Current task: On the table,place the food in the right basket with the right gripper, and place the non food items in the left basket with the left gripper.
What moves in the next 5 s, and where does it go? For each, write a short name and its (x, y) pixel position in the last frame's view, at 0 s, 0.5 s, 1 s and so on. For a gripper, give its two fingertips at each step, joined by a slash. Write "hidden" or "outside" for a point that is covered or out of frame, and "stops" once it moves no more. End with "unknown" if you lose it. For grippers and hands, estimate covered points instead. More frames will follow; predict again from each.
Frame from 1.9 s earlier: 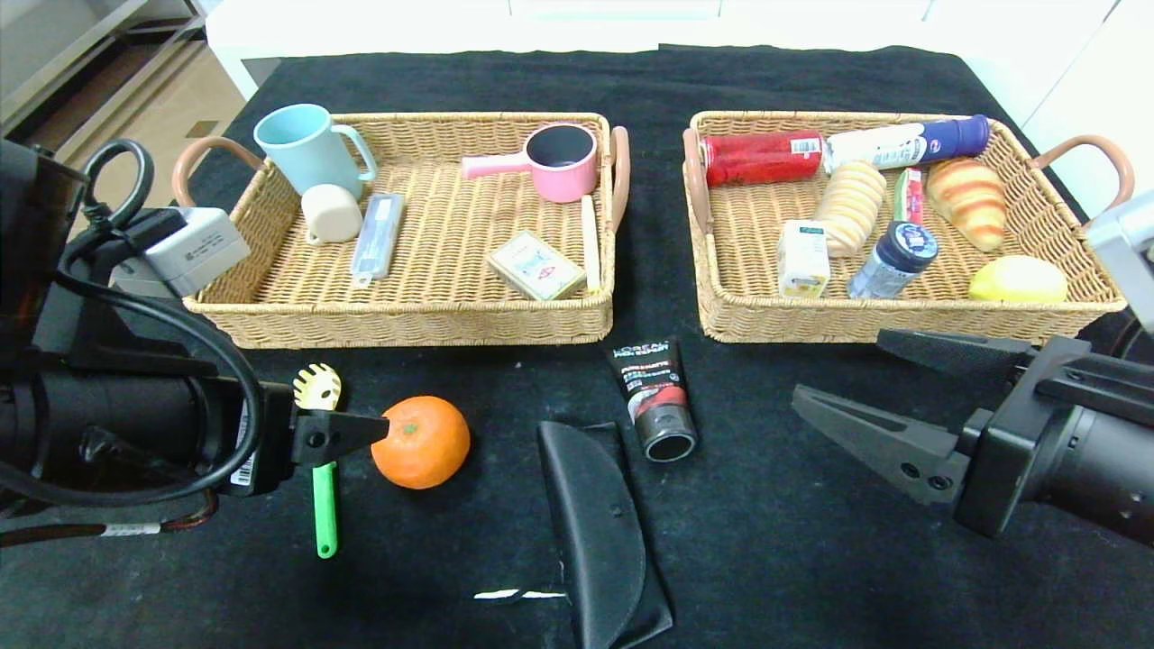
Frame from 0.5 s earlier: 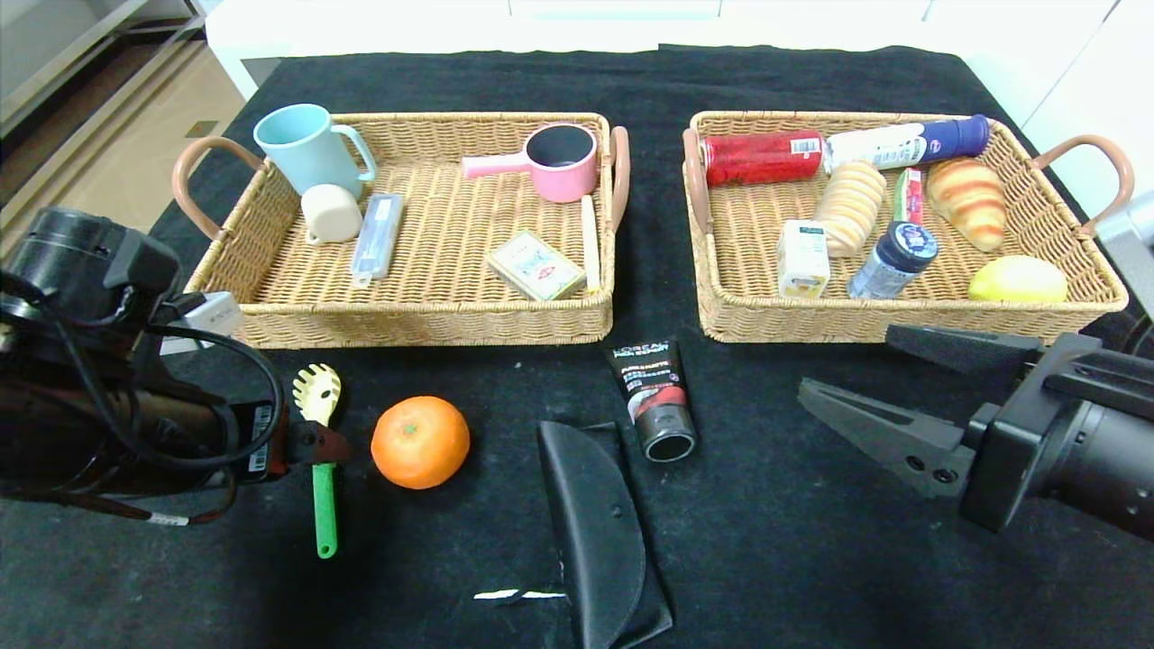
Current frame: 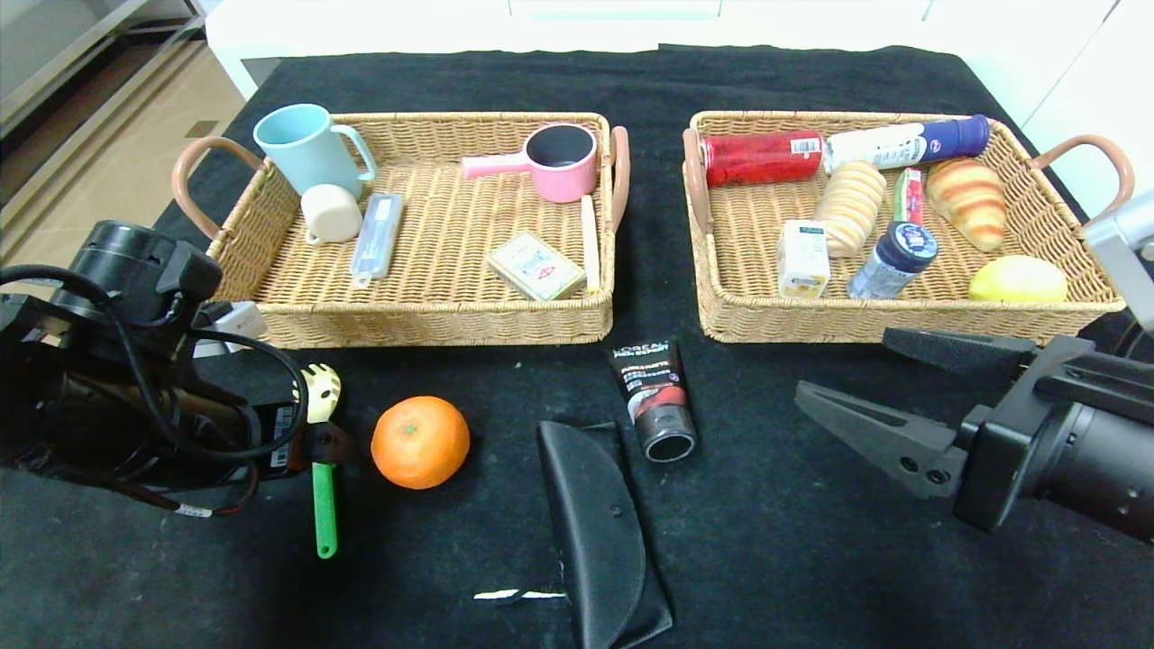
pasta spoon with green handle: (321, 451) (318, 452) (308, 453) (298, 454) (277, 449) (256, 356) (264, 230) (294, 164) (330, 131) (358, 145) (385, 175)
robot's left gripper: (238, 472)/(347, 454) (255, 479)/(333, 466) (287, 476)/(299, 474) (286, 480)/(298, 478) (276, 476)/(289, 473) (248, 421)/(261, 419) (263, 289)/(276, 288) (300, 205)/(312, 204) (333, 162)/(344, 161) (364, 168)/(374, 167) (354, 175)/(395, 169)

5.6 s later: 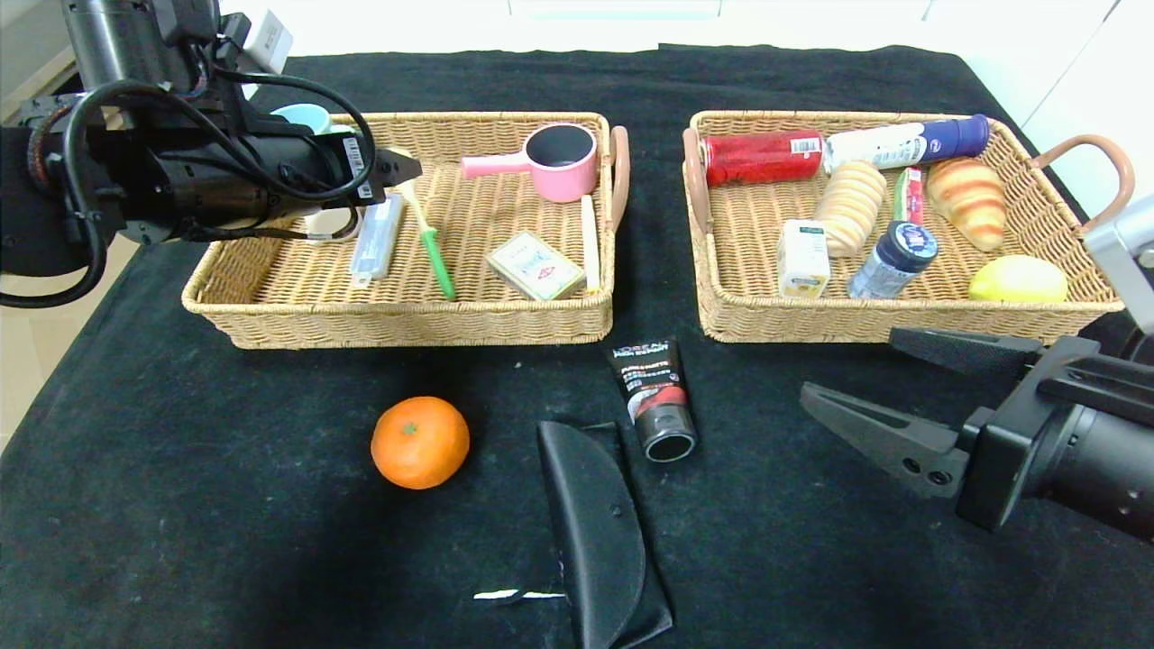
pasta spoon with green handle: (416, 211) (434, 234) stops
robot's left gripper: (338, 178)/(410, 169) (333, 180)/(415, 169) (351, 226)/(448, 220) (397, 320)/(511, 321) (451, 400)/(574, 413) (482, 450)/(606, 471) (514, 486)/(639, 509) (524, 506)/(647, 523) (525, 517)/(647, 539) (529, 532)/(648, 553) (554, 548)/(610, 559)
robot's right gripper: (814, 393)/(899, 338) (814, 394)/(898, 339) (814, 394)/(899, 338) (817, 392)/(902, 336) (829, 385)/(914, 326) (847, 378)/(933, 317) (861, 369)/(947, 309) (859, 376)/(944, 314) (853, 380)/(939, 318) (852, 382)/(937, 319) (846, 388)/(931, 324)

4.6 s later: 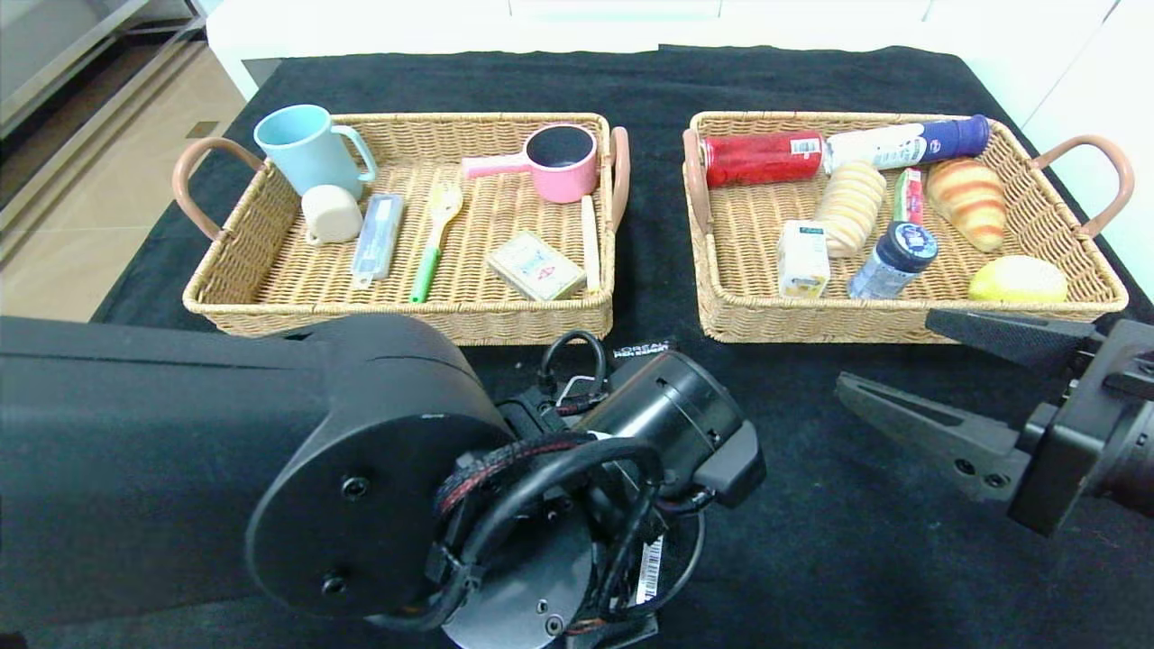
black glasses case: (602, 535) hidden hidden hidden hidden (520, 426) (485, 295) (467, 191) (464, 127) (480, 135) (499, 177)
robot's left gripper: (534, 537)/(639, 556) (555, 549)/(607, 559) (556, 551)/(605, 561) (556, 549)/(605, 559) (525, 531)/(571, 541) (497, 452)/(539, 459) (478, 310)/(515, 311) (476, 205)/(509, 201) (468, 153)/(498, 149) (488, 157)/(514, 154) (470, 164)/(531, 159)
robot's right gripper: (850, 384)/(936, 321) (844, 390)/(929, 326) (840, 398)/(926, 330) (836, 402)/(922, 334) (833, 407)/(918, 338) (826, 412)/(911, 343) (822, 416)/(907, 347) (823, 413)/(908, 346) (831, 407)/(917, 339) (841, 400)/(927, 332) (843, 400)/(929, 332)

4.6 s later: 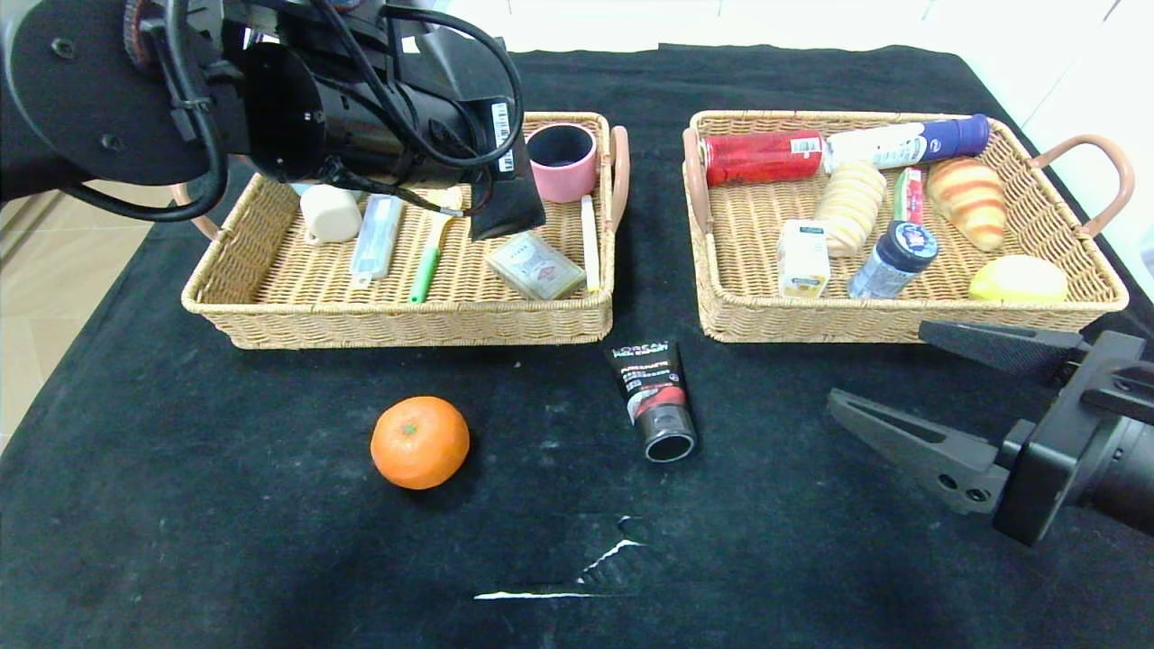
black glasses case: (483, 137) (503, 187) (516, 213) hidden hidden (519, 215) stops
robot's left gripper: (488, 159)/(514, 157) (467, 165)/(534, 159) (470, 184)/(557, 179) (524, 251)/(632, 243) (585, 333)/(703, 333) (601, 379)/(715, 381) (602, 390)/(710, 391) (599, 402)/(705, 405) (601, 403)/(692, 404) (624, 406)/(672, 407) (623, 410)/(672, 411)
robot's right gripper: (842, 400)/(928, 332) (842, 402)/(928, 333) (845, 402)/(930, 332) (870, 383)/(958, 314) (892, 376)/(981, 302) (892, 375)/(982, 301) (904, 355)/(997, 289) (911, 346)/(1006, 284) (911, 342)/(1007, 283) (900, 351)/(995, 291) (893, 356)/(987, 296)

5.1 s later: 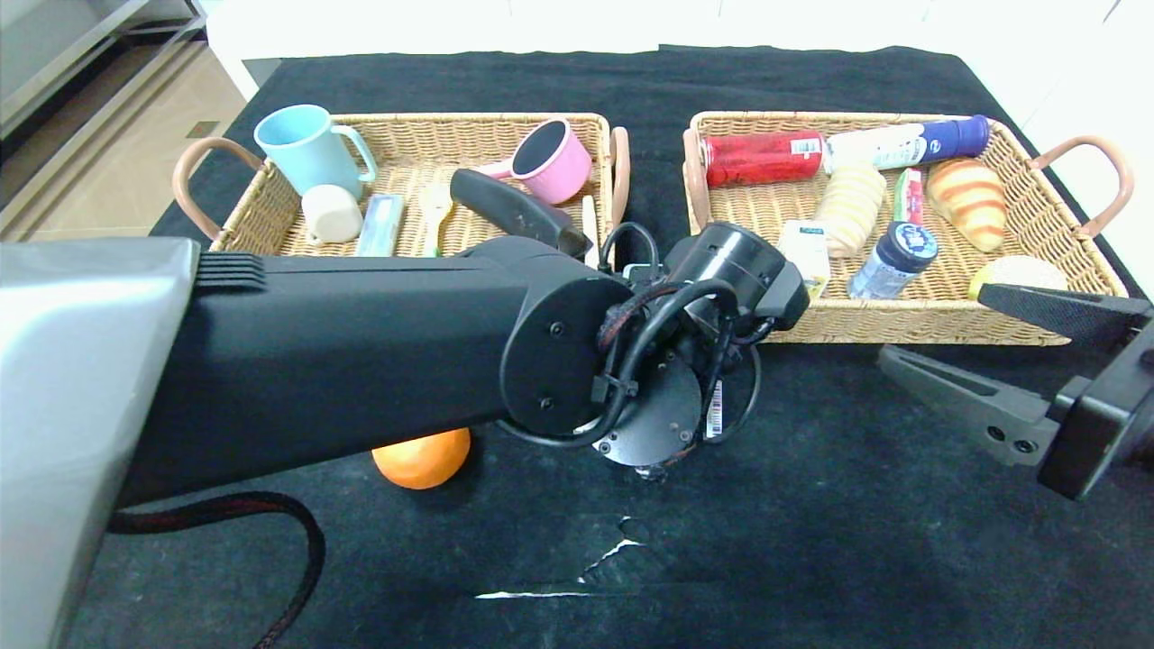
black face wash tube: hidden hidden hidden (546, 335) (464, 260) (430, 207) (429, 214) (436, 235) (443, 257) stops
robot's left gripper: (623, 410)/(671, 412) (612, 420)/(663, 423) (580, 407)/(640, 410) (511, 353)/(573, 351) (432, 275)/(488, 266) (403, 219)/(453, 211) (385, 215)/(431, 209) (389, 217)/(441, 211) (377, 221)/(454, 213) (372, 227)/(462, 220) (358, 284)/(463, 287)
robot's right gripper: (891, 357)/(985, 297) (893, 353)/(988, 293) (885, 361)/(979, 300) (877, 368)/(970, 307) (877, 369)/(970, 307) (879, 368)/(972, 306) (879, 368)/(972, 306) (879, 369)/(972, 307) (876, 372)/(969, 309) stops

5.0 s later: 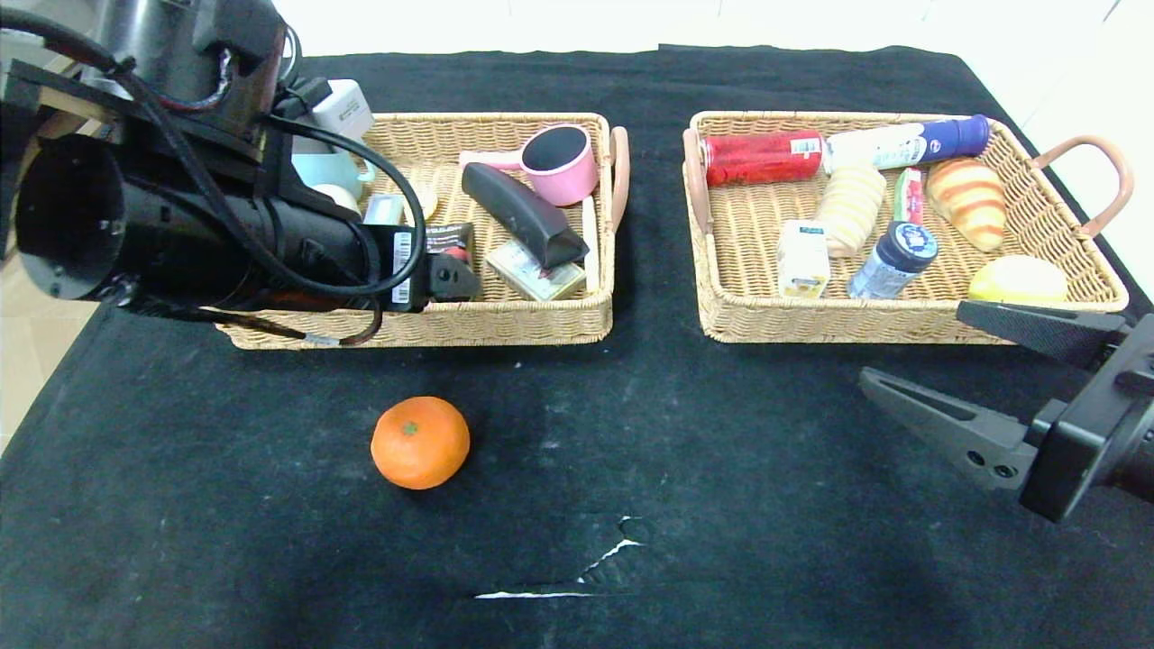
orange: (420, 442) (420, 442) (420, 442) (420, 442) (421, 441) (429, 438) (430, 439) (457, 443) (557, 440) (670, 408) (768, 416)
robot's left gripper: (358, 284)/(463, 287) (329, 370)/(439, 383) (349, 434)/(454, 453) (364, 448)/(466, 466) (384, 451)/(466, 466) (398, 453)/(463, 465) (396, 458)/(461, 471) (423, 452)/(490, 470) (518, 445)/(590, 476) (630, 414)/(706, 443) (724, 416)/(802, 452)
robot's right gripper: (873, 379)/(964, 314) (871, 381)/(962, 315) (870, 382)/(961, 316) (867, 390)/(958, 320) (866, 391)/(957, 321) (863, 395)/(954, 324) (863, 397)/(953, 325) (866, 394)/(956, 323) (908, 357)/(1006, 291) (970, 346)/(1076, 276) (1034, 344)/(1151, 261)

